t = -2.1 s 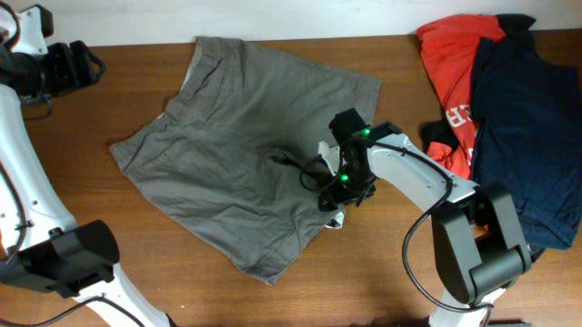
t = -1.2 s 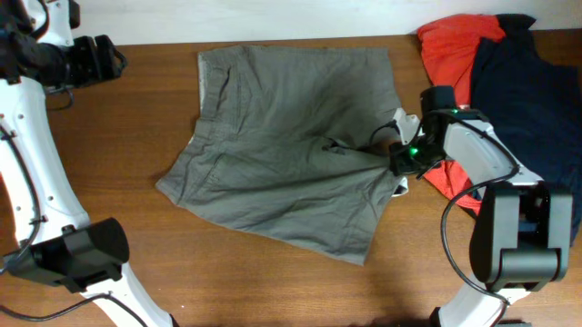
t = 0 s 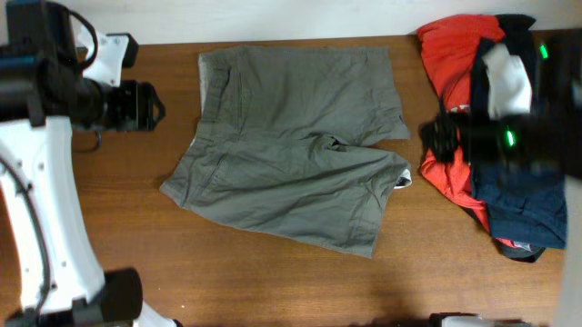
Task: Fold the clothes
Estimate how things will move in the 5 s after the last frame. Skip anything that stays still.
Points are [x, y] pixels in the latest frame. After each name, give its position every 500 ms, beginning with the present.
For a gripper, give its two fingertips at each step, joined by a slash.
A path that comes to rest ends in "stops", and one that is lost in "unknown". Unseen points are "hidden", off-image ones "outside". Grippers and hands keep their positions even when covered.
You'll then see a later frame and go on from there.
grey shorts: [294, 144] [294, 144] [294, 144] [295, 144] [298, 144] [297, 144] [298, 145] [298, 147] [287, 157] [278, 167] [281, 166]
robot's left gripper: [136, 112]/[170, 112] [144, 162]/[178, 154] [161, 175]/[196, 173] [160, 186]/[192, 189] [183, 196]/[183, 196] [177, 197]/[178, 197] [177, 197]/[178, 197] [180, 201]/[180, 201] [160, 185]/[160, 185] [143, 197]/[144, 197] [144, 187]/[144, 187]
robot's right gripper: [424, 140]/[478, 139] [392, 208]/[435, 215] [359, 234]/[398, 237] [356, 235]/[393, 238] [357, 237]/[393, 241] [360, 245]/[391, 251] [363, 249]/[380, 253] [374, 260]/[375, 260] [402, 232]/[402, 232] [421, 232]/[421, 232] [399, 160]/[400, 160]

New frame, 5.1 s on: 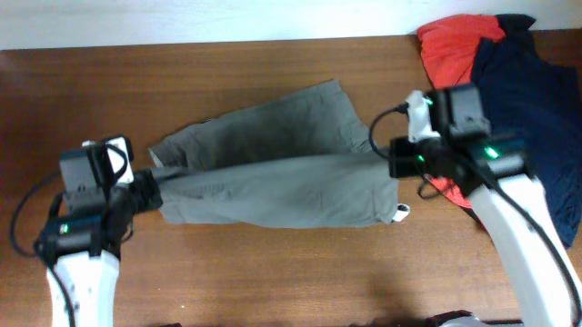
grey shorts: [281, 166] [275, 153] [272, 145] [270, 138] [270, 138] [270, 138] [270, 138] [270, 138] [266, 137] [259, 136] [258, 137]
robot's left gripper: [144, 181]/[144, 180] [149, 129]/[150, 129] [157, 107]/[158, 106] [133, 111]/[173, 101] [139, 132]/[180, 124] [115, 86]/[161, 81] [145, 103]/[184, 101] [166, 100]/[187, 100] [179, 102]/[179, 102] [157, 102]/[157, 102] [154, 103]/[154, 103]
robot's right gripper: [394, 153]/[394, 153] [379, 105]/[380, 105] [374, 98]/[374, 98] [354, 93]/[391, 91] [350, 104]/[387, 98] [358, 91]/[397, 85] [360, 85]/[399, 78] [361, 86]/[397, 79] [361, 86]/[396, 80] [345, 86]/[377, 79] [336, 97]/[355, 92]

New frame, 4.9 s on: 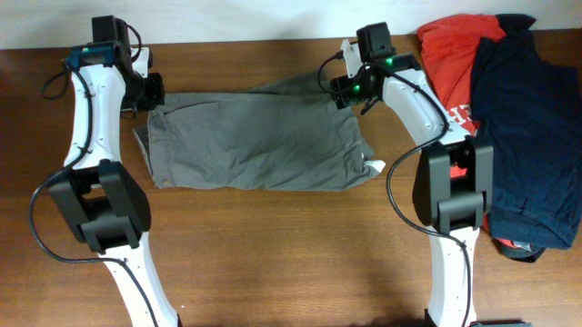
grey shorts: [258, 137] [258, 137] [258, 137] [251, 126] [243, 120] [238, 116] [238, 116] [249, 117] [276, 118] [291, 121] [291, 121]
robot's left gripper: [154, 103]/[154, 103] [154, 104]/[154, 104] [154, 105]/[154, 105] [136, 85]/[136, 85] [115, 94]/[147, 88] [108, 114]/[151, 105] [120, 117]/[164, 106] [130, 117]/[174, 107] [171, 107]/[214, 104] [193, 132]/[234, 131] [199, 149]/[214, 146]
robot's right gripper: [334, 96]/[356, 90] [337, 100]/[351, 97] [342, 94]/[342, 94] [335, 47]/[335, 47] [311, 60]/[335, 53] [315, 89]/[350, 80] [325, 109]/[353, 104] [347, 122]/[348, 122] [385, 130]/[385, 130] [392, 137]/[393, 137] [374, 126]/[389, 129]

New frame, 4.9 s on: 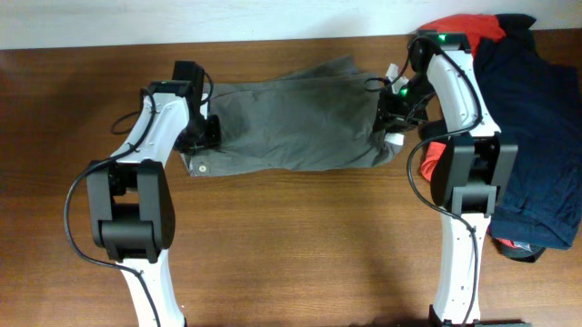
grey shorts: [291, 121] [291, 121] [291, 122] [290, 122] [293, 125] [308, 132] [289, 130] [260, 133] [248, 137] [234, 145] [233, 146]
robot's left gripper: [198, 148]/[216, 145] [203, 155]/[210, 153] [202, 156]/[205, 155] [202, 156]/[204, 155] [203, 156]/[205, 156] [216, 158]/[217, 158] [216, 158]/[217, 158] [216, 158]/[217, 158] [211, 160]/[227, 157] [192, 165]/[212, 160] [145, 137]/[168, 127]
robot's right gripper: [375, 130]/[385, 132] [374, 107]/[406, 110] [370, 107]/[397, 106] [366, 114]/[383, 112] [377, 123]/[378, 123] [391, 119]/[391, 119] [320, 116]/[320, 115] [254, 117]/[255, 117] [231, 116]/[231, 116] stops

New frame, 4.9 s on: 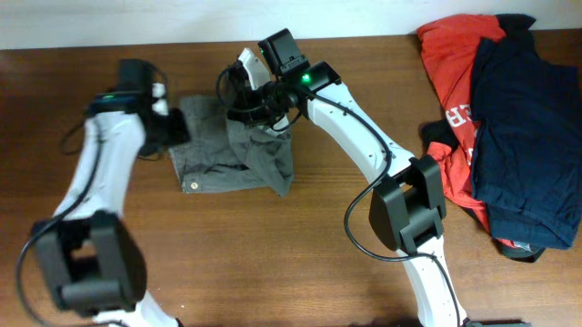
grey shorts: [234, 145] [230, 149] [230, 148] [230, 147] [229, 149] [226, 155] [228, 155] [229, 155] [226, 148] [217, 129] [209, 110]
robot's left gripper: [163, 142]/[187, 134] [122, 130]/[146, 118] [122, 129]/[146, 117] [122, 129]/[146, 117] [122, 130]/[146, 118] [122, 130]/[146, 118] [123, 132]/[147, 120] [153, 152]/[182, 143] [168, 162]/[195, 153] [198, 154]/[205, 153] [196, 111]/[196, 111]
robot's right gripper: [229, 115]/[230, 115] [177, 152]/[198, 140] [238, 104]/[268, 91] [232, 151]/[256, 132] [233, 149]/[233, 149] [177, 215]/[185, 198] [215, 154]/[231, 141] [284, 107]/[307, 102] [293, 108]/[315, 103] [293, 109]/[316, 104] [301, 106]/[324, 103]

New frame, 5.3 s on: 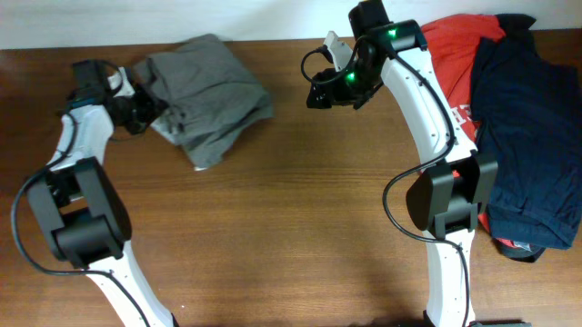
grey shorts: [204, 98] [122, 107] [100, 103] [77, 99] [72, 98] stops
robot's left gripper: [164, 104]/[164, 104] [89, 126]/[89, 126] [51, 125]/[51, 125] [71, 143]/[66, 109] [56, 116]/[65, 78] [54, 59]/[69, 53] [117, 64]/[117, 64] [121, 95]/[121, 95] [113, 68]/[113, 68] [62, 35]/[65, 35] [82, 82]/[92, 81]

